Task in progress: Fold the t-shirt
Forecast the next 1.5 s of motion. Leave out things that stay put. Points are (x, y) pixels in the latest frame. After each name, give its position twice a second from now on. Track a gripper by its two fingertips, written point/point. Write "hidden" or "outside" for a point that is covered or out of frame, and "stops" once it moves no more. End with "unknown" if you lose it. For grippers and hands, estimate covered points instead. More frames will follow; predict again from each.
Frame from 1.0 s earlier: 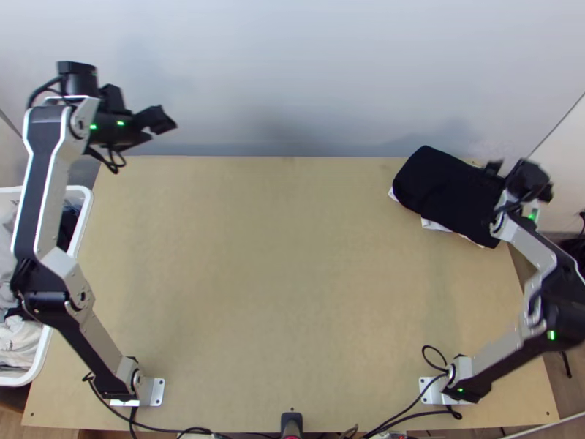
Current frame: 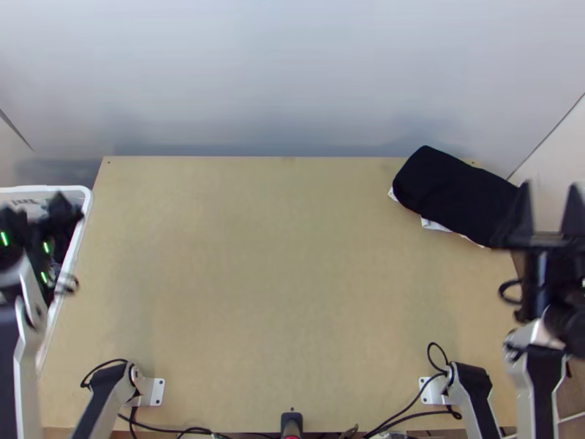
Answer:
robot's left gripper: (26, 210)/(65, 192) (40, 272)/(80, 255) (74, 278)/(109, 265) (85, 280)/(119, 269)
robot's right gripper: (522, 177)/(573, 180) (481, 245)/(530, 243) (452, 255)/(488, 258) (448, 259)/(482, 265)

